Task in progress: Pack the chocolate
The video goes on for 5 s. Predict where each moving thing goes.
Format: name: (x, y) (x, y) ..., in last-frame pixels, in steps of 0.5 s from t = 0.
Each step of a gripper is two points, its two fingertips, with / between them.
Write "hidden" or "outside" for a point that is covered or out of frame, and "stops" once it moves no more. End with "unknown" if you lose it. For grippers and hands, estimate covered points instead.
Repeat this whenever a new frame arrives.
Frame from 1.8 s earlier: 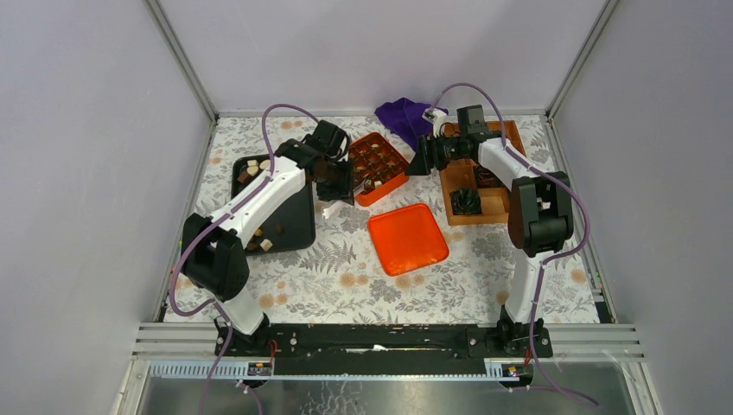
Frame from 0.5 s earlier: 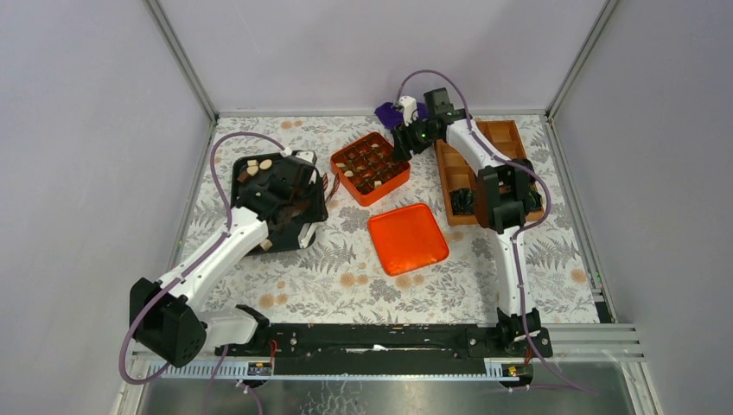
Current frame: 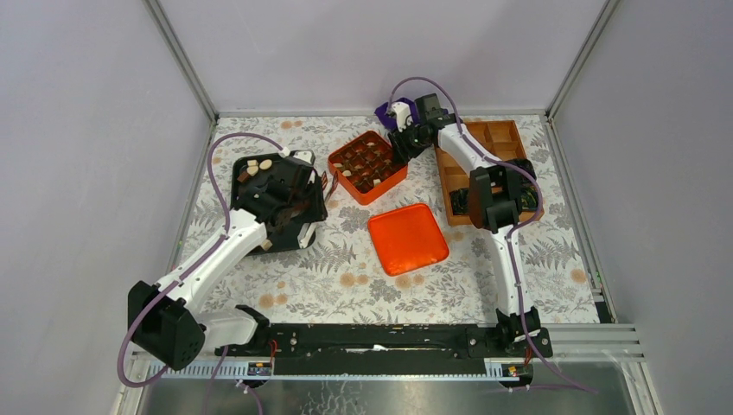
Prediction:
orange chocolate box: (368, 167) (368, 167) (370, 168) (374, 159) (377, 141) (379, 124) (381, 127) (381, 134) (381, 150) (382, 168) (381, 167)
robot's right gripper: (393, 162)/(401, 155) (389, 155)/(398, 147) (391, 154)/(392, 153) (393, 149)/(393, 149) (399, 107)/(399, 107) (404, 104)/(404, 104) (409, 109)/(409, 109) (409, 115)/(409, 115) (407, 134)/(408, 134) (410, 162)/(410, 162) (398, 159)/(417, 155)

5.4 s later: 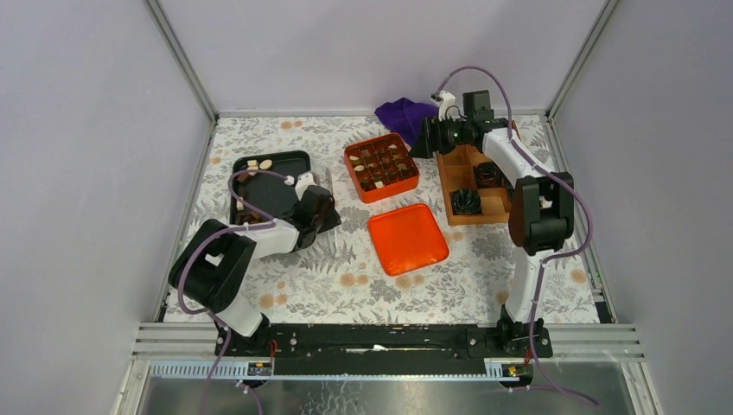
orange box lid: (408, 238) (408, 238) (408, 238) (407, 238) (401, 235) (388, 222) (390, 229) (391, 226) (373, 199) (371, 173) (383, 166)
robot's left gripper: (326, 220)/(337, 215) (322, 217)/(340, 212) (299, 192)/(328, 185) (289, 189)/(319, 181) (309, 198)/(337, 205) (342, 213)/(356, 243) (367, 221)/(369, 249) (370, 231)/(371, 233) (356, 211)/(358, 212) (358, 174)/(358, 174) (361, 163)/(361, 163)
robot's right gripper: (408, 156)/(423, 150) (413, 216)/(412, 196) (425, 274)/(412, 257) (419, 273)/(416, 269) (410, 260)/(410, 260) (397, 239)/(397, 239) (397, 240)/(397, 240) (396, 235)/(396, 234) (399, 172)/(401, 147) (402, 173)/(409, 160) (395, 160)/(400, 159)

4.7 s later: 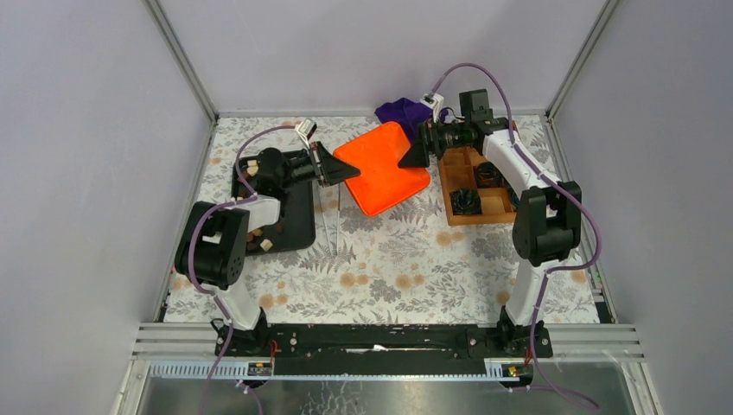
orange box lid: (381, 167) (385, 164) (383, 149) (381, 140) (379, 154) (380, 157) (381, 157) stops
robot's left gripper: (360, 168)/(360, 167) (361, 162)/(361, 162) (324, 139)/(338, 141) (291, 155)/(309, 146) (315, 177)/(330, 165) (328, 176)/(339, 166) (343, 177)/(353, 169) (347, 178)/(356, 171) (350, 179)/(359, 173) stops
robot's right gripper: (399, 164)/(408, 155) (395, 157)/(397, 159) (396, 143)/(396, 144) (390, 137)/(390, 138) (386, 146)/(386, 147) (386, 149)/(387, 150) (389, 151)/(389, 152) (390, 150)/(391, 152) (393, 149)/(398, 153) (396, 146)/(407, 149) (401, 150)/(413, 150)

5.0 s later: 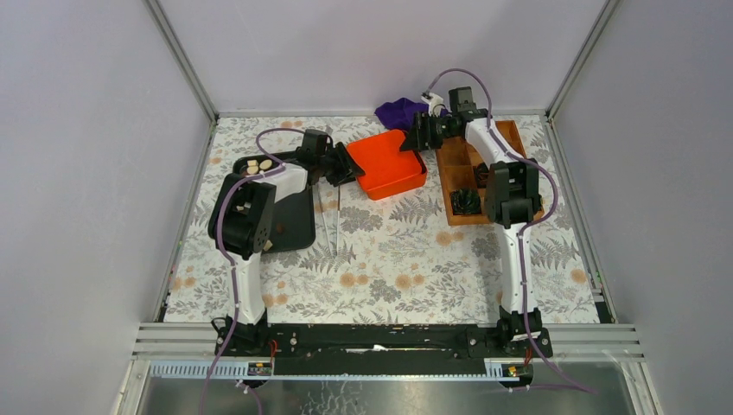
robot's right gripper: (401, 150)/(413, 150) (409, 148)/(423, 149) (406, 156)/(418, 156) (411, 160)/(414, 160) (411, 162)/(415, 162) (403, 162)/(415, 161) (406, 148)/(420, 142) (412, 173)/(414, 168) (403, 205)/(403, 202) (401, 190)/(402, 186) (397, 157)/(400, 153)

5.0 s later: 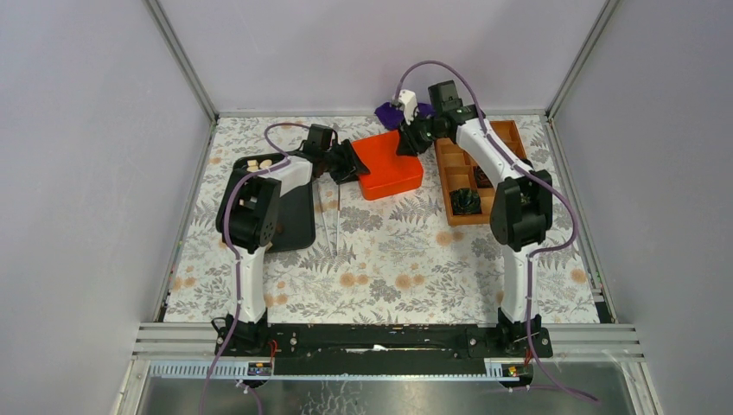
orange chocolate box: (386, 166) (395, 169) (404, 183) stops
orange box lid: (386, 160) (395, 164) (404, 179) stops
robot's left gripper: (357, 177)/(367, 171) (362, 173)/(371, 167) (375, 194)/(384, 188) (353, 183)/(365, 176) (312, 177)/(328, 171) (281, 160)/(307, 152) (266, 121)/(293, 111) (265, 112)/(292, 105) (267, 101)/(294, 96) (272, 102)/(298, 97) (278, 100)/(302, 97)
robot's right gripper: (397, 154)/(400, 151) (397, 142)/(399, 141) (391, 159)/(395, 157) (381, 147)/(384, 145) (377, 173)/(379, 171) (388, 150)/(405, 135) (459, 84)/(485, 75) (489, 73)/(523, 72) (499, 68)/(536, 66) (494, 72)/(530, 70) (480, 87)/(511, 79)

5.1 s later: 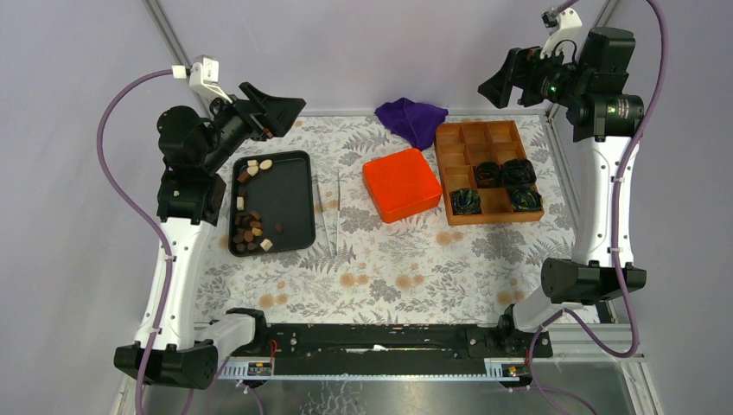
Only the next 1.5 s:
robot's left gripper: (278, 101)/(302, 97) (282, 109)/(305, 105) (290, 106)/(310, 107) (262, 105)/(291, 102)

